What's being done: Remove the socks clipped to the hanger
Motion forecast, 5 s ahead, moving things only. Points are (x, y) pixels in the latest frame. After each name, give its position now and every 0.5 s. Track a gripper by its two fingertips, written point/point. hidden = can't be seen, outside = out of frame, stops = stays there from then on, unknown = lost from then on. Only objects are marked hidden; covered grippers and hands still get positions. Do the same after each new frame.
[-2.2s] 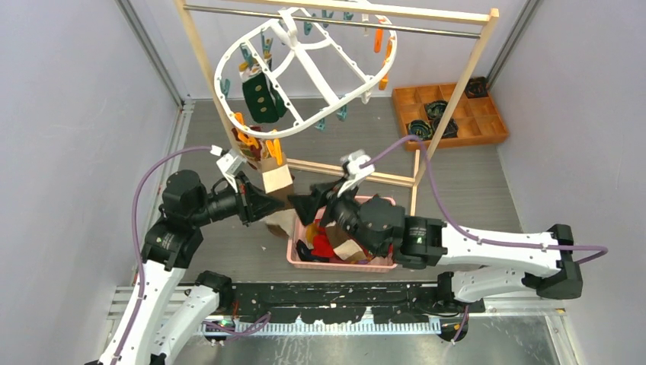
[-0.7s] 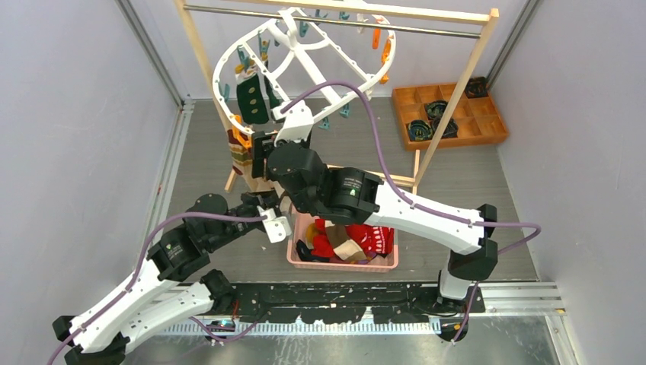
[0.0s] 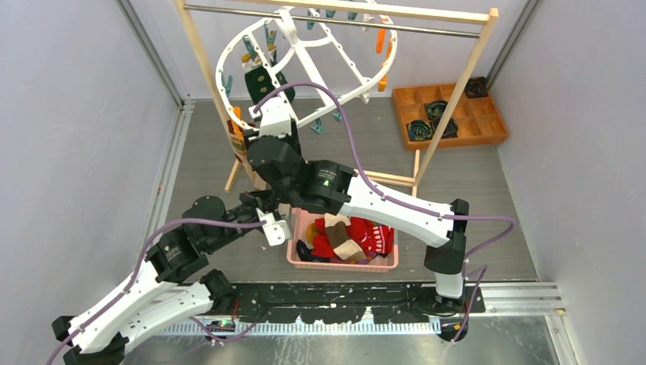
brown and cream sock: (271, 188) (271, 188) (274, 191) (277, 193) (276, 192) (276, 192) (275, 192) (275, 192) (273, 195) (264, 203) (263, 221)
striped beige sock: (247, 161) (247, 161) (250, 164) (251, 167) (248, 164) (250, 165) (249, 165) (250, 165) (249, 168) (265, 172) (255, 169)
striped beige sock: (240, 156) (240, 156) (243, 160) (243, 163) (241, 161) (243, 161) (242, 161) (243, 161) (242, 164) (249, 167) (243, 167)
dark green buttoned sock: (258, 87) (255, 93) (259, 95) (253, 102) (253, 92) (244, 97) (247, 96) (250, 96) (250, 96) (253, 98) (245, 101)
dark green buttoned sock: (279, 82) (274, 86) (274, 87) (270, 94) (270, 87) (260, 93) (264, 90) (267, 90) (268, 91) (269, 92) (262, 97)
left gripper: (272, 194)/(275, 199) (271, 194)/(274, 199) (269, 197)/(272, 202) (269, 197)/(272, 202) (270, 196)/(273, 201) (272, 197)/(275, 202) (273, 197)/(276, 202) (273, 197)/(276, 202) (271, 199)/(274, 204) (253, 205)/(256, 210) (253, 211)/(254, 216)
right gripper: (248, 135)/(265, 133) (249, 134)/(266, 132) (260, 132)/(275, 133) (267, 140)/(281, 131) (262, 141)/(279, 124) (258, 137)/(273, 137) (246, 141)/(264, 138) (249, 141)/(266, 137) (251, 141)/(268, 138) (264, 149)/(284, 149) (277, 216)/(297, 194)

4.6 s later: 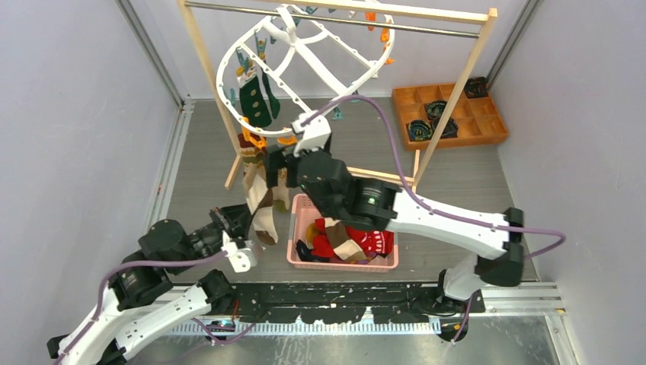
brown and cream sock: (262, 205) (263, 225) (276, 224) (311, 228) (333, 228) (336, 228) (338, 229) stops
striped beige sock: (268, 172) (251, 168) (252, 165) (247, 159) (239, 149) (242, 145) (235, 143) (241, 139) (241, 136) (240, 133) (239, 131)
striped beige sock: (250, 167) (241, 166) (245, 163) (242, 156) (234, 147) (237, 142) (231, 140) (237, 134) (236, 132) (235, 129) (235, 126)
dark green buttoned sock: (253, 99) (243, 102) (255, 94) (259, 91) (267, 85) (275, 83) (283, 81) (297, 80) (301, 80) stops
dark green buttoned sock: (270, 92) (260, 98) (273, 88) (278, 86) (284, 83) (291, 81) (299, 80) (309, 78) stops
left gripper: (249, 207)/(252, 212) (253, 212)/(254, 217) (250, 200)/(260, 218) (238, 179)/(265, 224) (226, 174)/(259, 225) (227, 155)/(251, 199) (227, 137)/(231, 170) (219, 137)/(236, 159) (218, 140)/(232, 156) (217, 142)/(228, 152) (221, 124)/(238, 149)
right gripper: (268, 151)/(288, 151) (280, 231)/(300, 204) (277, 229)/(291, 211) (311, 216)/(315, 212) (339, 211)/(345, 199) (344, 211)/(352, 196) (344, 210)/(350, 210) (338, 198)/(346, 218) (336, 202)/(343, 226) (334, 206)/(340, 234) (405, 201)/(418, 184)

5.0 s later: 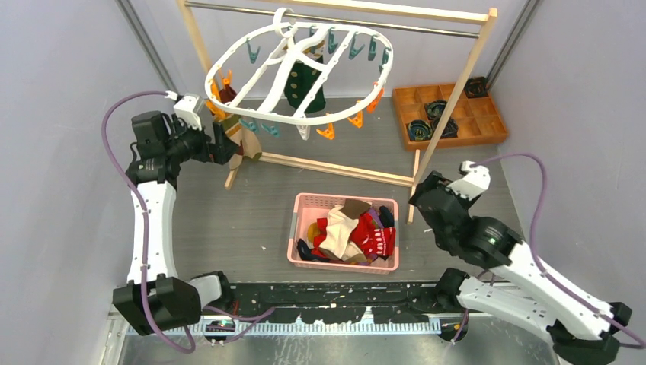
striped beige sock: (239, 131) (239, 131) (239, 131) (239, 130) (242, 146) (247, 176) (257, 189) (256, 195) (257, 196) (258, 197) (266, 205)
striped beige sock: (235, 126) (235, 126) (235, 126) (234, 125) (234, 136) (234, 158) (248, 176) (242, 170) (242, 169) (242, 169) (249, 169)
dark green buttoned sock: (303, 81) (306, 81) (304, 79) (303, 79) (287, 85) (260, 95) (242, 103) stops
dark green buttoned sock: (314, 79) (318, 80) (315, 78) (315, 78) (306, 82) (289, 89) (258, 98) (265, 96) stops
left gripper: (221, 123)/(239, 148) (218, 123)/(233, 139) (211, 116)/(231, 139) (218, 119)/(232, 133) (233, 146)/(238, 152) (249, 184)/(250, 188) (257, 204)/(258, 208) (264, 206)/(264, 211) (260, 199)/(263, 209) (255, 193)/(262, 208) (254, 194)/(263, 214)
right gripper: (410, 201)/(424, 180) (402, 190)/(413, 175) (398, 189)/(413, 170) (389, 185)/(406, 163) (346, 197)/(366, 193) (284, 223)/(303, 253) (257, 229)/(279, 255) (275, 237)/(284, 195) (271, 231)/(278, 199) (266, 223)/(271, 207) (269, 222)/(273, 217)

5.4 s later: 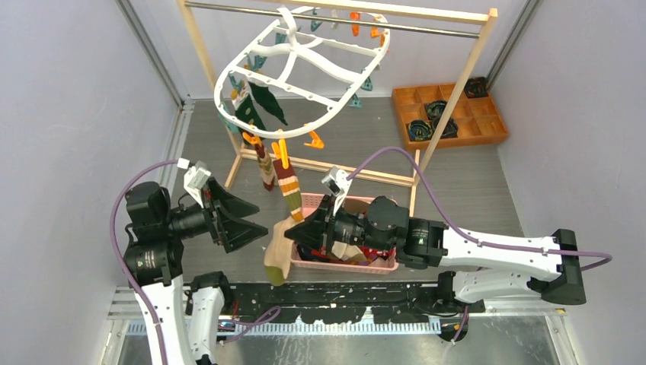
striped beige sock: (284, 222) (280, 223) (275, 220) (268, 217) (268, 210) (268, 210) (268, 212) (268, 213) (270, 228) (274, 258) (270, 252)
striped beige sock: (264, 166) (266, 180) (262, 172) (245, 172) (259, 170) (254, 168) (254, 169) (253, 170) (250, 170) (258, 169) (268, 172)
dark green buttoned sock: (245, 112) (232, 126) (242, 113) (242, 105) (243, 107) (243, 106) (241, 105) (242, 105) (242, 105) (244, 106) (239, 112)
dark green buttoned sock: (266, 102) (245, 111) (260, 101) (260, 100) (261, 97) (260, 97) (258, 97) (260, 97) (258, 97) (260, 97) (254, 104)
left gripper: (259, 209)/(268, 232) (267, 221)/(269, 243) (267, 224)/(268, 243) (267, 232)/(268, 236) (265, 225)/(267, 229) (265, 224)/(266, 228) (265, 226)/(266, 230) (265, 227)/(266, 231) (266, 232)/(267, 236) (267, 244)/(268, 248) (265, 231)/(266, 235)
right gripper: (286, 234)/(289, 231) (278, 241)/(280, 237) (274, 232)/(279, 232) (286, 206)/(302, 227) (254, 179)/(271, 169) (240, 155)/(258, 152) (236, 148)/(255, 144) (242, 141)/(257, 139) (246, 141)/(259, 138) (249, 144)/(264, 135) (279, 209)/(299, 186)

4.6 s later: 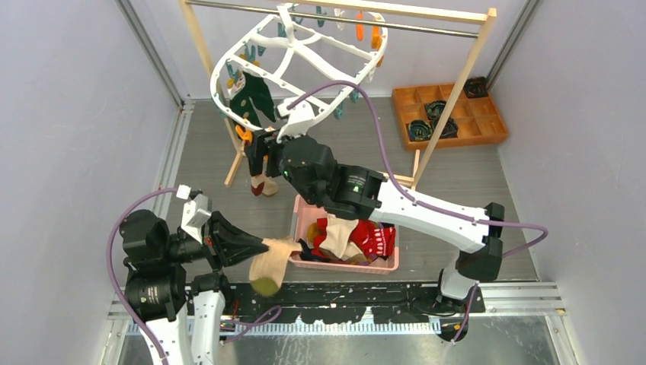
white round clip hanger: (299, 68) (292, 72) (298, 70) (295, 70) (296, 70) (298, 69) (297, 73) (297, 71) (296, 71) (290, 72) (286, 72)
striped beige sock: (275, 262) (270, 250) (268, 243) (307, 223) (315, 221) (314, 221) (314, 221) (318, 218) stops
striped beige sock: (259, 168) (269, 172) (265, 178) (263, 165) (244, 166) (249, 156) (227, 157) (232, 146) (237, 143) (242, 158) (248, 172)
dark green buttoned sock: (244, 106) (238, 113) (243, 119) (242, 105) (246, 104) (244, 100) (252, 96) (259, 90) (259, 88) (246, 95) (234, 101)
dark green buttoned sock: (260, 97) (253, 105) (255, 107) (258, 96) (261, 98) (266, 90) (273, 89) (281, 84) (280, 82) (265, 87) (253, 92)
left gripper: (268, 245)/(268, 249) (264, 229)/(265, 233) (262, 213)/(267, 238) (251, 188)/(266, 219) (244, 180)/(263, 203) (239, 177)/(259, 198) (220, 157)/(244, 184) (227, 147)/(239, 162) (235, 146)/(238, 153) (245, 165)/(247, 170) (255, 181)/(256, 186)
right gripper: (249, 144)/(264, 134) (283, 219)/(305, 194) (278, 233)/(280, 228) (314, 216)/(317, 210) (327, 212)/(331, 193) (318, 201)/(330, 183) (324, 212)/(332, 196) (314, 229)/(325, 237) (300, 236)/(313, 261) (275, 225)/(292, 251) (256, 215)/(273, 240)

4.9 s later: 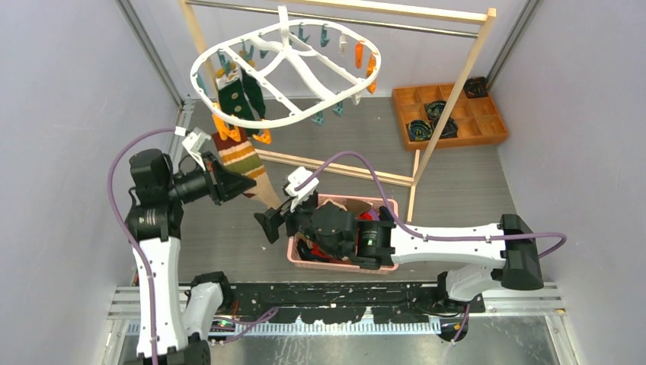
striped beige sock: (246, 170) (259, 179) (272, 187) (277, 195) (269, 201) (260, 198) (250, 199) (249, 202) (256, 207) stops
dark green buttoned sock: (234, 101) (233, 106) (233, 111) (232, 117) (230, 124) (245, 114) (239, 112) (237, 111) (241, 111) (241, 113) (233, 122)
dark green buttoned sock: (252, 92) (255, 96) (258, 100) (259, 105) (254, 111) (258, 108) (259, 104) (258, 103) (256, 104) (252, 105) (243, 110)
left gripper: (254, 180)/(255, 185) (257, 186)/(262, 194) (260, 192)/(268, 204) (263, 204)/(273, 216) (268, 227)/(273, 234) (267, 230)/(268, 234) (249, 235)/(251, 239) (242, 240)/(245, 244) (246, 245)/(249, 250) stops
right gripper: (254, 215)/(273, 242) (267, 214)/(279, 230) (280, 214)/(286, 217) (284, 215)/(287, 211) (275, 218)/(278, 214) (271, 209)/(288, 200) (248, 186)/(268, 175) (240, 171)/(260, 159) (246, 164)/(263, 150) (247, 155)/(263, 143) (234, 145)/(254, 140)

